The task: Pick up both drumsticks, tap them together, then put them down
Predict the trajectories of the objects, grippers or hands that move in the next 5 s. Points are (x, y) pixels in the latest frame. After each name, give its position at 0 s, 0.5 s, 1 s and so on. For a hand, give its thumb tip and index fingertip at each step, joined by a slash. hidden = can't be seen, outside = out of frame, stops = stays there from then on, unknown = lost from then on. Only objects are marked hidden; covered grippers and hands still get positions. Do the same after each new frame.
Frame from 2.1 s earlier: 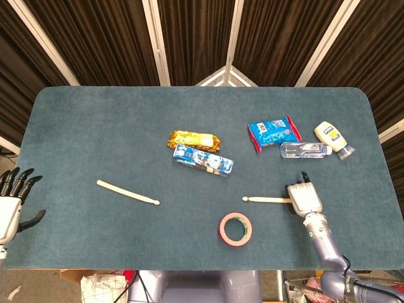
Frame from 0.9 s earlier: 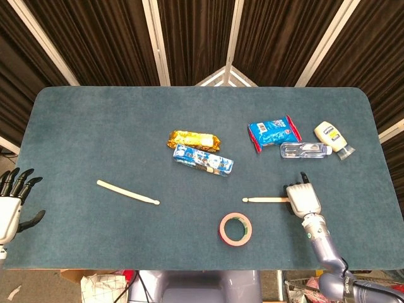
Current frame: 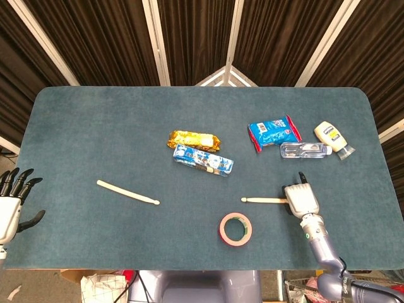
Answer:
wooden drumstick: (275, 201) (272, 198) (268, 196) (265, 190) (265, 179) (267, 174) (272, 172) (275, 170) stops
left robot hand: (45, 211)/(42, 179) (45, 211)/(42, 179) (46, 211)/(44, 179) (53, 208)/(53, 176) (70, 198)/(75, 172) (83, 193)/(91, 174) (94, 193)/(100, 179) (104, 193)/(109, 183) (110, 193)/(114, 186) (111, 195)/(114, 189) (111, 195)/(115, 190)
right robot hand: (287, 205)/(285, 196) (284, 203)/(283, 195) (280, 202)/(280, 194) (276, 196)/(276, 188) (276, 185)/(277, 178) (277, 180)/(278, 173) (281, 178)/(282, 171) (284, 177)/(286, 170) stops

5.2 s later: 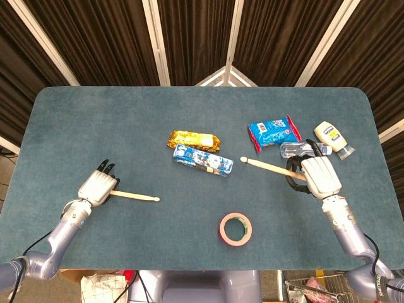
wooden drumstick: (127, 195) (127, 195) (126, 196) (125, 197) (124, 198) (124, 199) (124, 194) (123, 186) (121, 174) (130, 161) (145, 159)
wooden drumstick: (278, 170) (278, 170) (278, 170) (280, 170) (282, 169) (282, 169) (282, 168) (282, 167) (282, 165) (280, 159) (261, 145)
left robot hand: (110, 195)/(114, 189) (111, 196)/(115, 190) (110, 196)/(114, 190) (109, 196)/(113, 191) (109, 196)/(113, 191) (109, 196)/(113, 191) (109, 193)/(113, 187) (108, 187)/(110, 180) (108, 177)/(108, 170) (121, 165)/(118, 159) (136, 165)/(132, 158)
right robot hand: (287, 177)/(288, 170) (287, 177)/(288, 170) (287, 177)/(289, 170) (289, 176)/(290, 169) (290, 175)/(292, 168) (290, 175)/(292, 168) (290, 175)/(292, 168) (291, 174)/(292, 167) (291, 172)/(293, 165) (289, 166)/(290, 159) (270, 153)/(272, 146)

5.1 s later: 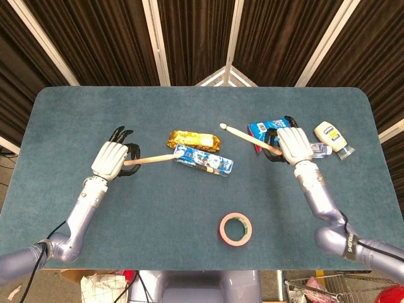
wooden drumstick: (148, 160) (150, 158) (152, 158) (159, 160) (172, 155) (186, 155) (189, 147) (194, 148) (196, 149) stops
wooden drumstick: (256, 142) (232, 141) (228, 140) (227, 138) (225, 140) (225, 139) (227, 139) (223, 140) (220, 142) stops
left robot hand: (139, 165)/(135, 158) (141, 164)/(138, 157) (144, 164)/(140, 157) (150, 165)/(146, 158) (163, 161)/(160, 155) (175, 162)/(172, 155) (177, 153)/(173, 146) (182, 155)/(178, 148) (185, 156)/(182, 149) stops
right robot hand: (265, 150)/(267, 143) (242, 150)/(244, 141) (239, 149)/(241, 142) (237, 147)/(239, 140) (236, 150)/(238, 142) (237, 148)/(239, 141) (238, 148)/(240, 141) (234, 150)/(236, 143) (232, 152)/(234, 144) stops

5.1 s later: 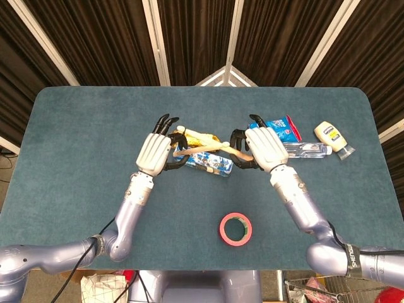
wooden drumstick: (199, 150) (169, 151) (129, 164) (119, 177) (126, 184) (128, 187) (131, 188) (129, 187) (131, 184) stops
wooden drumstick: (218, 145) (239, 150) (257, 173) (267, 186) (274, 190) (281, 187) (287, 192) (291, 192) stops
left robot hand: (188, 156)/(184, 149) (156, 156)/(153, 149) (115, 169)/(113, 162) (104, 182)/(104, 175) (110, 188)/(111, 181) (112, 191)/(112, 184) (116, 191)/(116, 184) (113, 191)/(115, 184) (108, 195)/(116, 177) (86, 204)/(93, 173) (42, 220)/(42, 187)
right robot hand: (231, 155)/(232, 147) (250, 158)/(251, 151) (269, 178)/(268, 171) (280, 190)/(278, 183) (288, 193)/(284, 186) (294, 191)/(291, 184) (297, 196)/(294, 189) (302, 196)/(299, 189) (304, 198)/(300, 183) (308, 202)/(304, 169) (331, 220)/(331, 184)

